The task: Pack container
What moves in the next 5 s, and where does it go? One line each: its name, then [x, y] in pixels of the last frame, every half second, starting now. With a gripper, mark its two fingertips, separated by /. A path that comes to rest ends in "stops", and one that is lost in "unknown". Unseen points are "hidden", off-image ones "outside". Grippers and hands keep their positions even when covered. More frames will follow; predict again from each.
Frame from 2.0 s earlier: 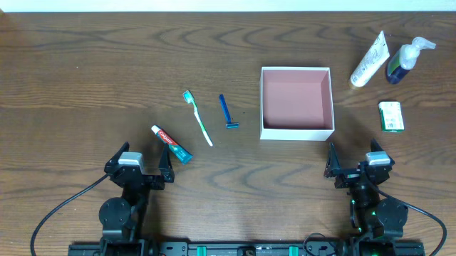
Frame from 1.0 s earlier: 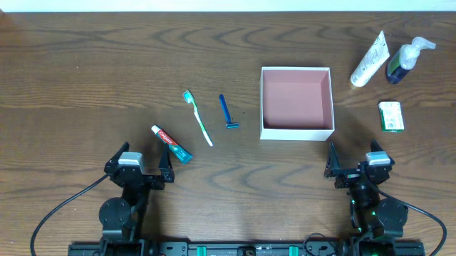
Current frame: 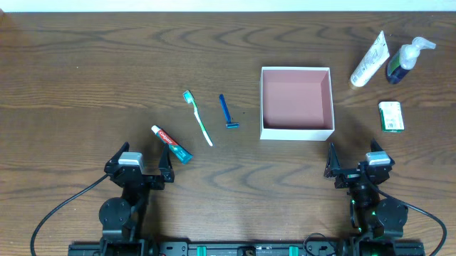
robot's right gripper: [331, 143]/[370, 140] [331, 143]/[370, 140] [331, 143]/[370, 140] [331, 143]/[370, 140] [335, 136]/[381, 126] [352, 83]/[401, 68] [353, 50]/[395, 45] [378, 28]/[420, 29] [373, 24]/[412, 24] [366, 40]/[399, 40] [370, 49]/[384, 48]

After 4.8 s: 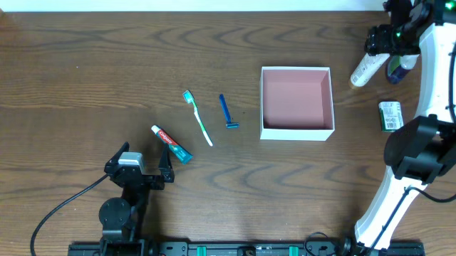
white lotion tube: [370, 61] [371, 61] [369, 64] [349, 40] [312, 45] [287, 65] [281, 68] [278, 67] [274, 67] stops
robot's right gripper: [366, 48]/[390, 48] [378, 49]/[378, 49] [380, 46]/[380, 46] [400, 8]/[400, 8] [314, 35]/[314, 35] [286, 50]/[286, 50] [277, 51]/[277, 51] [274, 55]/[276, 54] [272, 55]/[278, 53] [285, 30]/[316, 19] outside

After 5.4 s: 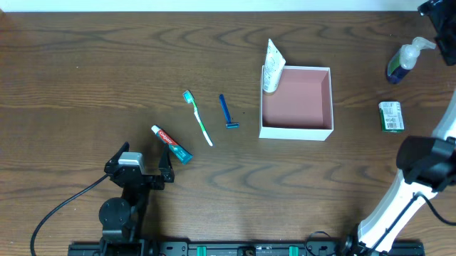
blue soap pump bottle: [406, 60] [406, 60] [406, 60] [406, 60] [406, 60] [405, 59] [405, 57] [403, 56] [401, 56] [398, 55] [394, 54]
robot's right gripper: [424, 13]/[442, 49] [407, 28]/[428, 57] [394, 56]/[431, 64] [391, 56]/[427, 62] [388, 55]/[422, 61] [391, 54]/[421, 59] [388, 55]/[420, 57] [385, 52]/[415, 53] [383, 50]/[412, 61] [380, 56]/[414, 56] [374, 52]/[407, 52]

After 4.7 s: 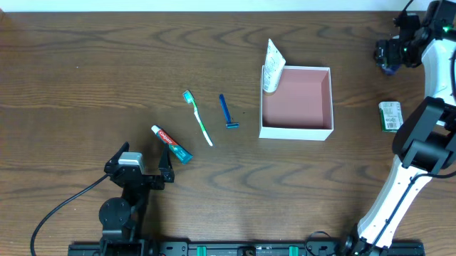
blue soap pump bottle: [395, 55] [393, 53] [392, 51] [392, 52] [392, 52] [394, 48] [362, 27] [311, 42] [306, 63] [299, 75] [300, 80]
robot's right gripper: [373, 55]/[405, 53] [379, 51]/[408, 52] [385, 51]/[402, 52] [387, 49]/[401, 50] [388, 49]/[401, 51] [391, 44]/[405, 46] [352, 28]/[368, 28] [308, 44]/[323, 42] [301, 66]/[315, 65] [292, 76]/[305, 76] [291, 79]/[304, 78]

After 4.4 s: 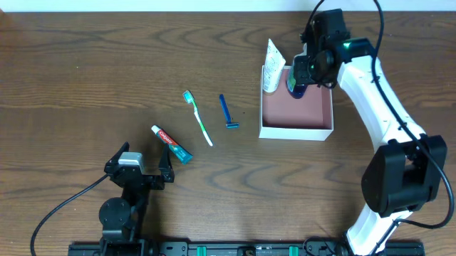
blue soap pump bottle: [299, 75] [299, 79] [300, 83] [300, 86] stops
robot's right gripper: [294, 75]/[308, 75] [290, 79]/[303, 78] [292, 78]/[305, 78] [289, 77]/[307, 76] [288, 73]/[307, 72] [302, 50]/[327, 49] [384, 71]/[430, 82] [384, 93]/[425, 97] [371, 117]/[404, 112] [377, 114]/[410, 110] [376, 113]/[409, 110]

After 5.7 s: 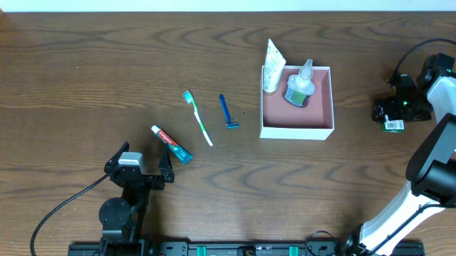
green and white soap packet: [391, 117] [391, 117] [391, 117] [390, 114] [383, 100] [377, 85] [337, 67] [322, 70] [321, 79] [319, 83] [313, 109]
robot's right gripper: [374, 118]/[405, 117] [374, 118]/[405, 118] [375, 119]/[406, 118] [377, 122]/[400, 121] [380, 122]/[397, 122] [364, 89]/[381, 89] [321, 70]/[338, 69] [310, 75]/[327, 74] [307, 85]/[325, 85] [306, 86]/[326, 85] [307, 84]/[329, 84]

